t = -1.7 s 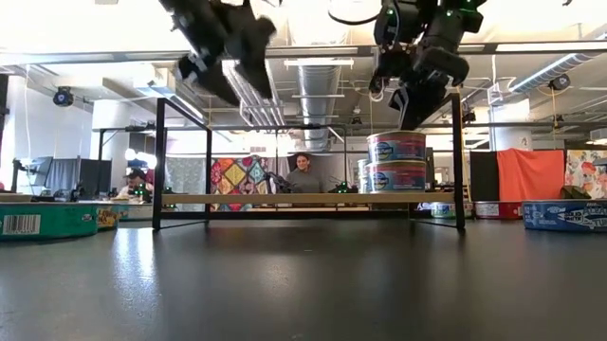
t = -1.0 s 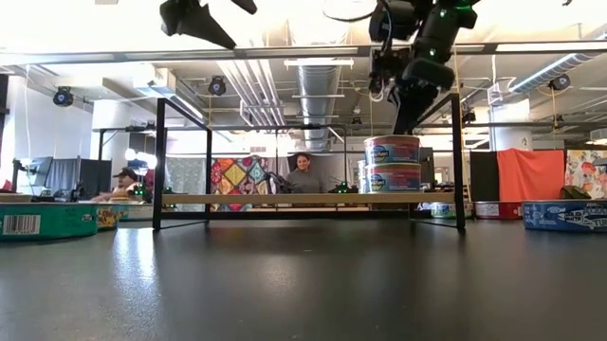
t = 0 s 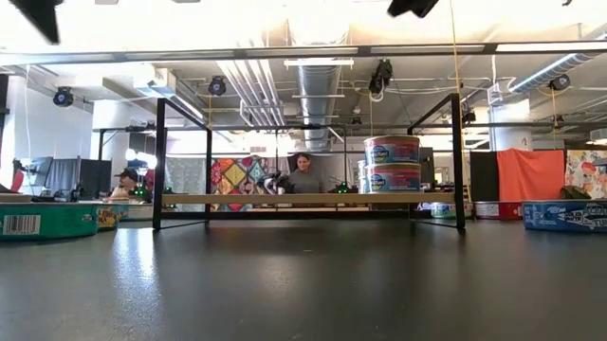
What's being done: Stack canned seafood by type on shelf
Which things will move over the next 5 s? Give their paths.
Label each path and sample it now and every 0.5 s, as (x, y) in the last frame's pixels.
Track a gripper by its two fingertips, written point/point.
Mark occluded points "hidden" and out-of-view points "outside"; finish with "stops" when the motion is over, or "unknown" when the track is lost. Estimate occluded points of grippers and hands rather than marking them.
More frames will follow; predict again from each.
teal skipjack tuna can: (44, 221) (44, 221) (46, 221) (99, 222) (132, 223) (136, 224) (193, 225) (208, 225) (306, 225) (334, 226) (349, 228)
left gripper: (56, 43)/(52, 40) (54, 134)/(48, 131) (62, 199)/(55, 196) (132, 177)/(126, 173) (121, 146)/(124, 143) (91, 200)/(95, 196) (150, 167)/(155, 163) (151, 224)/(158, 218) (184, 200)/(197, 195) (223, 219)/(235, 212) (268, 218)/(276, 213)
right gripper: (394, 16)/(388, 12) outside outside outside outside (417, 6)/(413, 2) (418, 6)/(413, 3) (414, 54)/(407, 49) (416, 82)/(407, 76) (419, 138)/(411, 133) (411, 180)/(402, 173)

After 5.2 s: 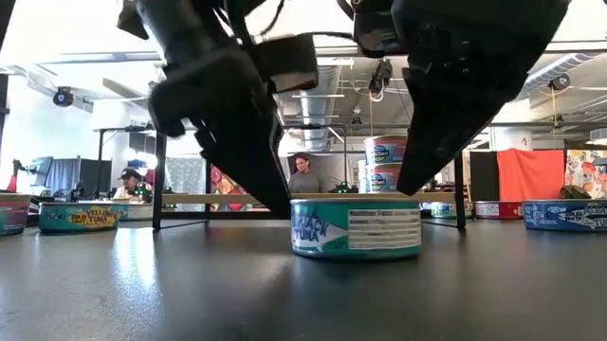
teal skipjack tuna can: (356, 228) (362, 229) (395, 230) (404, 231) (393, 232) (367, 232) (368, 232) (368, 232) (375, 233) (421, 233) (411, 233)
left gripper: (285, 218)/(292, 213) (205, 225)/(227, 217) (297, 237)/(306, 224) (322, 249)/(331, 237) (297, 246)/(310, 234) (240, 237)/(261, 222) (272, 250)/(291, 229) (328, 263)/(344, 231) (366, 275)/(360, 232) (434, 274)/(402, 232) (425, 272)/(397, 232)
right gripper: (408, 196)/(398, 189) (406, 199)/(397, 194) (442, 210)/(432, 204) (482, 241)/(469, 233) (475, 238)/(462, 229) (448, 208)/(437, 201) (464, 215)/(453, 207) (432, 216)/(424, 207) (404, 206)/(395, 198) (416, 191)/(408, 182) (470, 174)/(462, 166)

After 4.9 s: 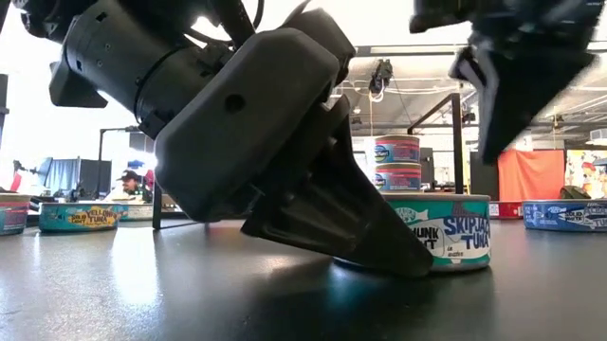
teal skipjack tuna can: (411, 233) (412, 233) (407, 233) (393, 234) (387, 232) (343, 146) (292, 81) (263, 97) (259, 127) (275, 164) (283, 159)
left gripper: (425, 272)/(396, 232) (426, 272)/(398, 232) (422, 272)/(393, 232) (414, 272)/(381, 232) (412, 267)/(378, 229) (360, 169)/(320, 157) (296, 93)/(263, 95) (263, 102)/(238, 102) (258, 132)/(236, 125) (269, 172)/(256, 161) (284, 167)/(263, 158)
right gripper: (488, 165)/(481, 157) (433, 198)/(425, 191) (505, 202)/(494, 196) (483, 240)/(471, 230) (472, 236)/(462, 226) (447, 149)/(439, 143) (404, 50)/(397, 45) (402, 25)/(395, 20) outside (339, 11)/(333, 7) (341, 57)/(335, 53)

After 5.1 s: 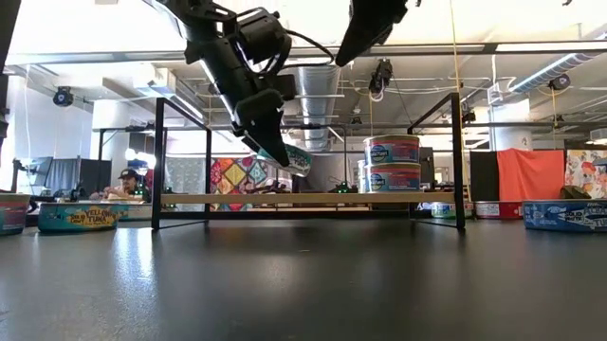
teal skipjack tuna can: (285, 158) (285, 157) (291, 172) (295, 169) (295, 174) (294, 179) (295, 184) (301, 184) (306, 185) (314, 185) (325, 185)
left gripper: (287, 166)/(265, 157) (289, 165)/(265, 158) (295, 181)/(270, 170) (300, 176)/(273, 170) (294, 182)/(272, 177) (288, 188)/(270, 184) (281, 191)/(267, 187) (270, 165)/(256, 160) (254, 88)/(238, 96) (240, 58)/(227, 60) (227, 39)/(219, 30)
right gripper: (341, 66)/(336, 63) (339, 97)/(334, 93) (306, 129)/(302, 125) (303, 149)/(299, 145) (303, 159)/(298, 155) (303, 170)/(298, 166) (302, 175)/(297, 171) (298, 164)/(294, 161) (300, 177)/(296, 173) (309, 177)/(305, 173) (320, 174)/(315, 170)

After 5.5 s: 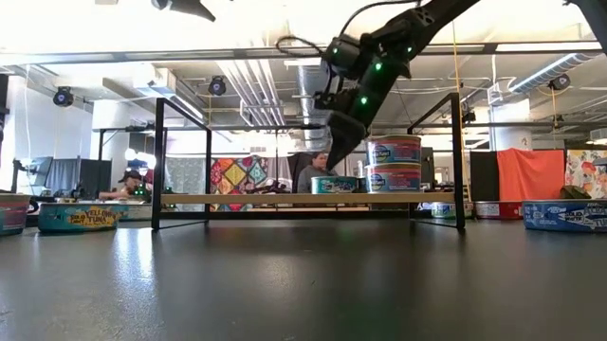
blue and pink salmon can: (3, 214) (3, 214) (3, 214) (3, 214) (3, 214) (3, 214) (3, 214) (3, 214) (3, 214) (3, 214) (57, 220)
left gripper: (214, 20)/(211, 0) (239, 3)/(221, 23) (211, 0)/(196, 20) (74, 58)/(67, 47) (0, 118)/(0, 109) outside outside outside (0, 208)/(0, 199) (0, 227)/(0, 221) (92, 178)/(89, 173)
right gripper: (330, 170)/(326, 168) (337, 120)/(333, 117) (357, 87)/(352, 83) (414, 69)/(407, 65) (506, 37)/(497, 30) (579, 28)/(570, 18) (580, 37)/(571, 28) (581, 47)/(573, 38) (588, 57)/(581, 49) (600, 62)/(593, 54) (600, 61)/(593, 54)

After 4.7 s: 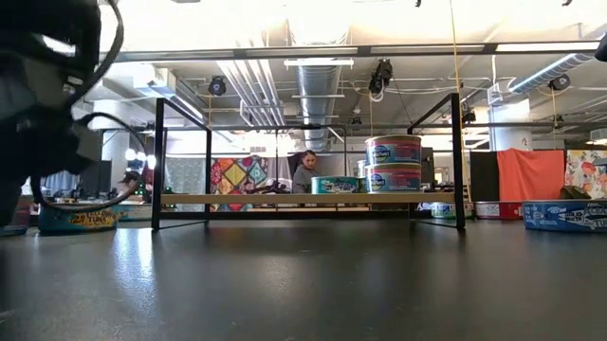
blue and pink salmon can: (3, 214) (93, 224) (194, 232) (275, 239) (275, 239) (272, 239) (255, 239) (232, 236) (211, 236) (245, 243) (294, 239)
left gripper: (0, 229)/(0, 225) (154, 144)/(148, 138) (87, 155)/(66, 143) (27, 178)/(26, 159) (0, 245)/(135, 211) (0, 282)/(147, 223) (0, 296)/(121, 256) (30, 299)/(137, 267) (72, 293)/(177, 262) (93, 308)/(174, 258) (140, 322)/(185, 246)
right gripper: (602, 63)/(596, 55) (598, 60)/(591, 53) (565, 106)/(552, 97) (536, 160)/(519, 150) (510, 244)/(490, 232) (444, 301)/(424, 286) (458, 293)/(437, 280) (423, 281)/(405, 269) (362, 269)/(348, 257) (448, 259)/(427, 252) (574, 246)/(541, 250)

